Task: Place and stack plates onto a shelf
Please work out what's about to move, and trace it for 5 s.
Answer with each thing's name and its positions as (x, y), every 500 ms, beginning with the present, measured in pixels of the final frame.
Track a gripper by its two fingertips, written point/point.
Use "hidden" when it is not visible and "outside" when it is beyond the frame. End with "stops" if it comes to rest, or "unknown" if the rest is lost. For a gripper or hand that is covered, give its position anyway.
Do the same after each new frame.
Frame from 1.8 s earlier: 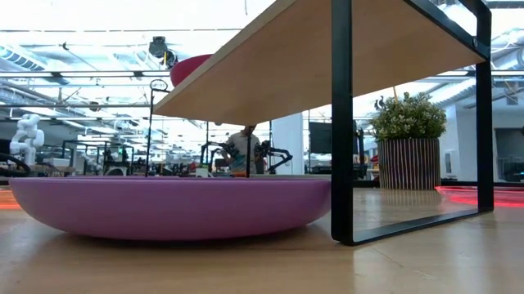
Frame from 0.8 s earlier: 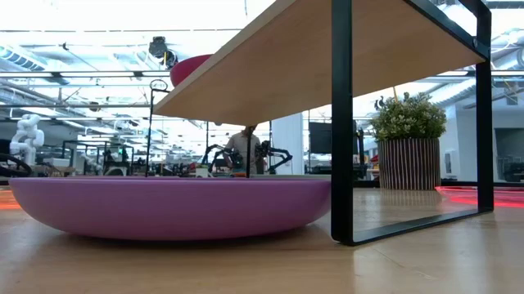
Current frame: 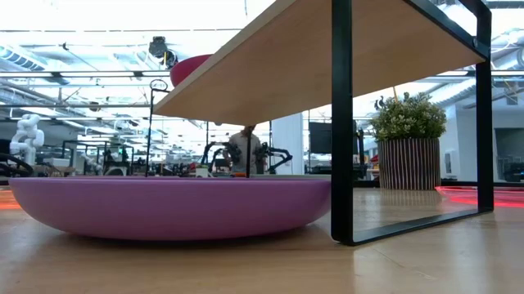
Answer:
translucent pink plate: (493, 195) (493, 195) (493, 195) (492, 195) (492, 195) (491, 195) (481, 168) (471, 140) (461, 113) hidden hidden
robot's right gripper: outside (429, 43)/(429, 43) outside outside outside outside outside outside (490, 94)/(490, 94) (442, 53)/(442, 53) (400, 6)/(400, 6)

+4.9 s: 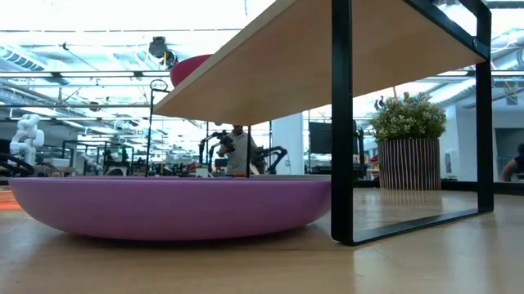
robot's left gripper: outside outside outside outside outside outside outside outside (75, 1)/outside (79, 3)/outside (78, 5)/outside
robot's right gripper: (405, 14)/(405, 14) outside (395, 18)/(395, 18) (398, 18)/(394, 18) (400, 5)/(386, 5) outside outside (346, 22)/(343, 22) (321, 51)/(321, 51) (329, 73)/(329, 73) (318, 47)/(318, 47)

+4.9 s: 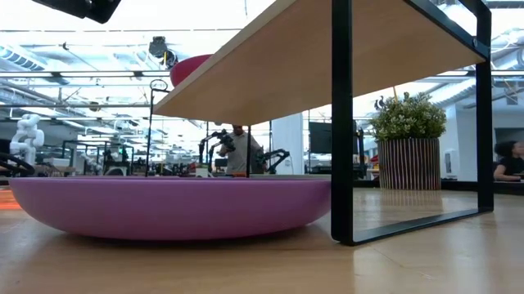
robot's left gripper: (78, 5)/outside (78, 7)/outside (70, 45)/(49, 40) (104, 38)/(87, 33) (109, 40)/(93, 34) (76, 27)/(55, 18) (81, 30)/(61, 21) (83, 30)/(63, 22) (31, 49)/(1, 41) (93, 89)/outside (87, 146)/outside
robot's right gripper: (320, 59)/(320, 59) (316, 25)/(316, 25) (304, 20)/(304, 20) outside outside outside outside outside outside outside outside

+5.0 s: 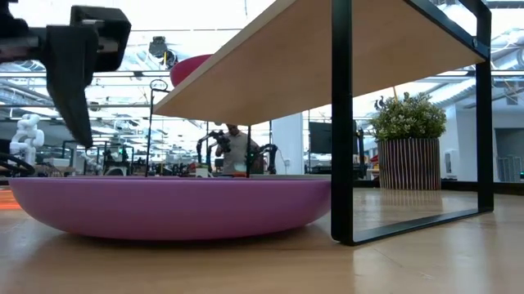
purple plate: (174, 206) (174, 206) (172, 203) (162, 177) (112, 89) (89, 49) (101, 15) (138, 1) (188, 2) (217, 11) (224, 27)
robot's left gripper: (87, 146)/outside (66, 203)/outside (60, 220)/(36, 231) (21, 212)/(14, 216) outside outside outside outside outside (176, 3)/(174, 4) (203, 21)/(201, 21)

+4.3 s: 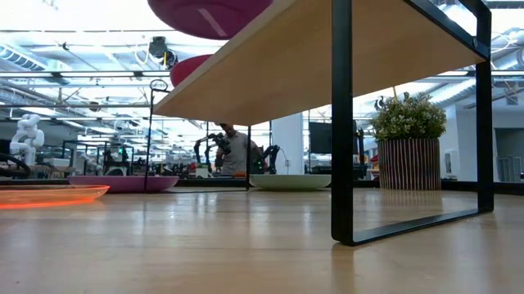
purple plate: (215, 5) (221, 21) (228, 36) (233, 49) (231, 51) (230, 52) (229, 59) (228, 67) (226, 66) (222, 64) (220, 64)
robot's left gripper: outside (193, 6)/(192, 7) (209, 43)/(208, 43) (209, 46)/(207, 46) (205, 44)/(204, 44) (206, 46)/(205, 46) (210, 47)/(200, 45) (213, 50)/(205, 50) (210, 83)/(202, 83) (208, 73)/(200, 74) (208, 21)/(204, 16)

